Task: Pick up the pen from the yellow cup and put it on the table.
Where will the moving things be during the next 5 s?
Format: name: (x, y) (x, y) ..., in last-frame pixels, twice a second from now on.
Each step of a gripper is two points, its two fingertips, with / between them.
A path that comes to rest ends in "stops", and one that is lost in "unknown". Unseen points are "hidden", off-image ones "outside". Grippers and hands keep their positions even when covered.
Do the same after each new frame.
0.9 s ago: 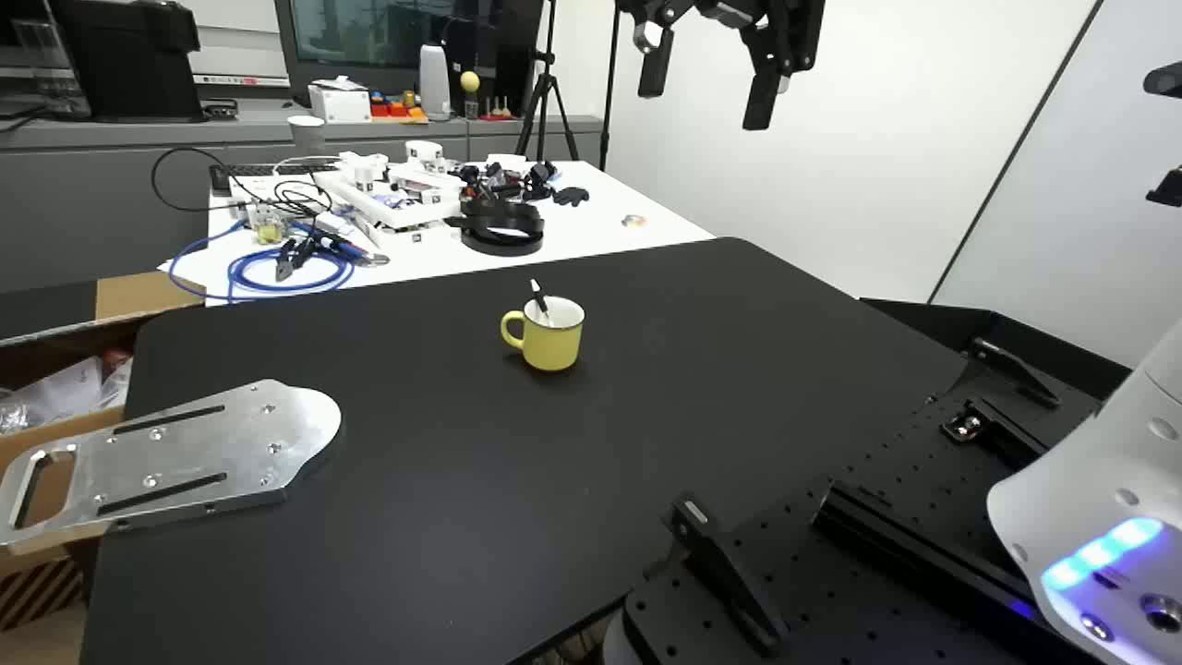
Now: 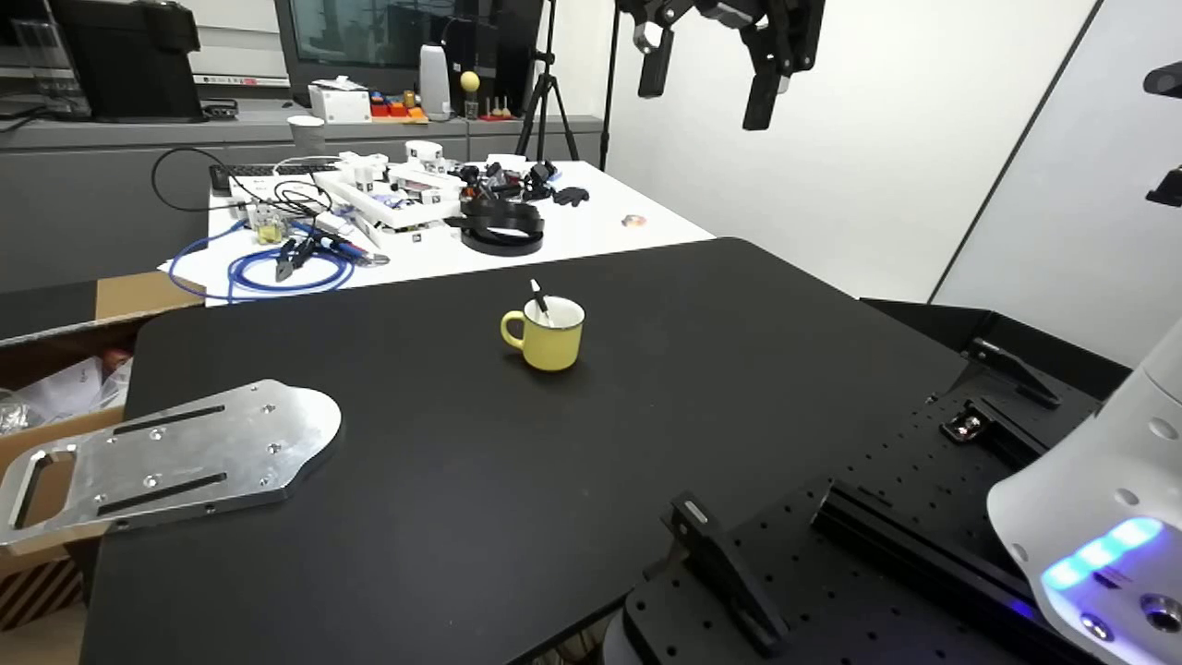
gripper: (747, 126)/(651, 95) (729, 134)/(646, 110) (680, 148)/(615, 128) (643, 152)/(593, 152) (602, 170)/(556, 177) (598, 170)/(552, 177) (586, 212)/(543, 223) (556, 252)/(515, 264) (547, 256)/(507, 268) (547, 266)/(506, 277) (548, 274)/(507, 284)

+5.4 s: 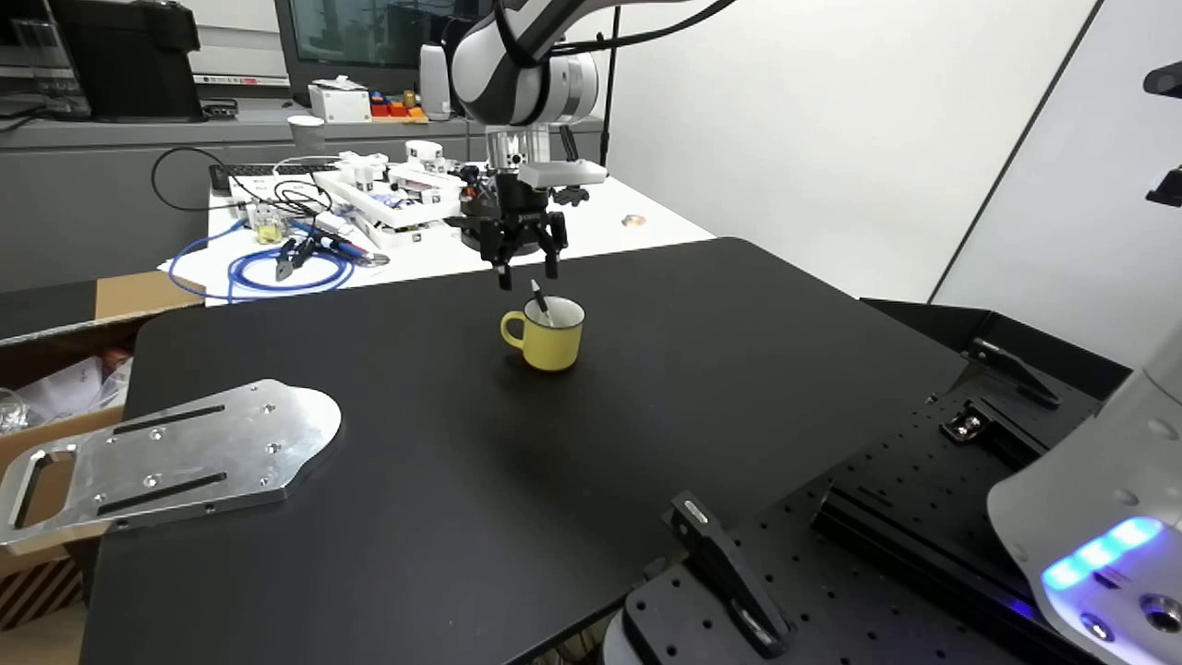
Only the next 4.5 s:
black and white pen: (549, 312) (549, 312) (548, 313) (547, 312) (568, 282) (622, 245) (696, 294) (735, 359) (732, 369) (730, 380)
gripper: (550, 277)/(509, 287) (549, 285)/(511, 295) (540, 294)/(524, 299) (540, 293)/(534, 295) (553, 253)/(547, 254) (610, 216)/(604, 216) (683, 269)/(678, 270) (723, 338)/(717, 339) (725, 350)/(714, 351) (708, 271)/(677, 271)

